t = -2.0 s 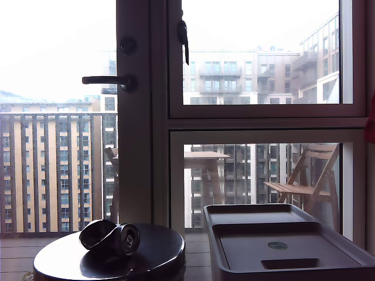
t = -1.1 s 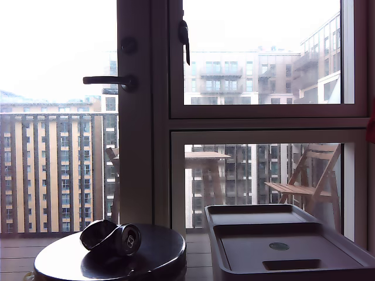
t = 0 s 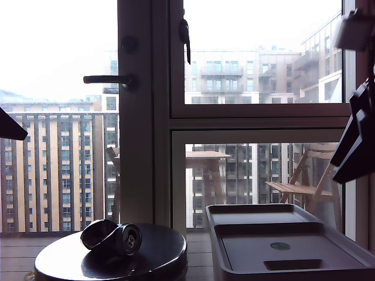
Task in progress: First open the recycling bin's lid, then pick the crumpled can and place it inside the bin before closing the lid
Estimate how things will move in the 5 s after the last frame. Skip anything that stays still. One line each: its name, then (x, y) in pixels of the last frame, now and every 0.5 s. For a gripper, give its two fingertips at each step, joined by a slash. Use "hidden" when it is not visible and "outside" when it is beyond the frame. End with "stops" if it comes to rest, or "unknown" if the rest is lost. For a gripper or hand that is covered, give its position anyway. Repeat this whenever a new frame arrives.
grey recycling bin lid: (285, 248) (285, 248) (285, 248) (285, 248) (285, 248) (285, 248) (286, 246) (289, 223) (289, 221) (288, 214) (286, 204)
left gripper: (27, 133)/(24, 139) (28, 132)/(25, 138) (28, 132)/(25, 138) (27, 134)/(24, 140) (26, 136)/(24, 141) (26, 136)/(23, 142) (26, 136)/(23, 142) (27, 133)/(24, 139) (53, 181)/(51, 197) (71, 209)/(67, 230) (82, 224)/(77, 247)
right gripper: (332, 163)/(336, 181) (301, 183)/(305, 196) (292, 234)/(300, 250) (289, 262)/(297, 276) (286, 269)/(292, 280) (281, 273)/(284, 280) (287, 270)/(290, 278) (282, 223)/(285, 230) (279, 221)/(281, 227) (275, 211)/(278, 217) (272, 198)/(274, 204)

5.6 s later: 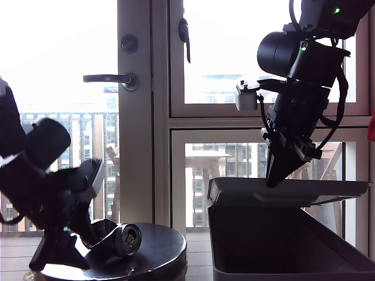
crumpled black can: (111, 238) (112, 238) (116, 236) (120, 233) (125, 231) (131, 230) (139, 222) (168, 197) (215, 196) (240, 194) hidden
grey recycling bin lid: (284, 193) (283, 186) (283, 185) (283, 185) (282, 184) (281, 173) (280, 163) stops
left gripper: (96, 243)/(88, 268) (105, 240)/(99, 261) (108, 238)/(103, 253) (109, 236)/(105, 246) (110, 234)/(107, 239) (117, 235)/(114, 240) (125, 227)/(122, 233) (155, 203)/(152, 207) (201, 203)/(197, 208) (227, 205)/(223, 210) (234, 211)/(231, 216)
right gripper: (268, 181)/(271, 187) (269, 171)/(272, 177) (268, 169)/(271, 174) (267, 168)/(270, 173) (267, 168)/(270, 173) (265, 146)/(268, 150) (264, 128)/(267, 132) stops

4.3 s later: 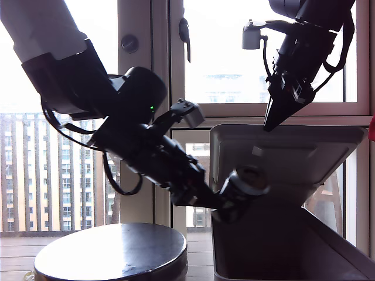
grey recycling bin lid: (280, 163) (280, 163) (280, 163) (281, 164) (282, 166) (282, 167) (282, 187) (283, 217) (282, 229) (281, 242) (280, 250)
left gripper: (224, 202)/(220, 207) (231, 209)/(228, 213) (232, 215)/(229, 220) (204, 214)/(202, 218) (148, 203)/(146, 206) (111, 169)/(109, 172) (112, 162)/(110, 166) (113, 161)/(111, 165) (109, 152)/(106, 156) (105, 143)/(102, 146) (96, 122)/(93, 126)
right gripper: (264, 126)/(267, 131) (264, 126)/(267, 131) (264, 126)/(267, 131) (265, 127)/(268, 132) (268, 131)/(271, 135) (267, 133)/(270, 138) (264, 169)/(268, 174) (259, 209)/(262, 214) (257, 200)/(260, 204) (254, 190)/(258, 194) (255, 180)/(259, 184)

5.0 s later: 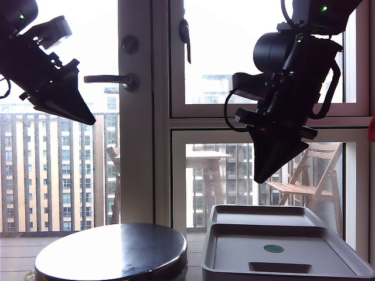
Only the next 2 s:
left gripper: (96, 120)/(93, 124) (58, 114)/(55, 118) (32, 102)/(29, 107) outside outside
right gripper: (255, 180)/(260, 183) (282, 104)/(286, 107) (309, 59)/(312, 63) outside outside

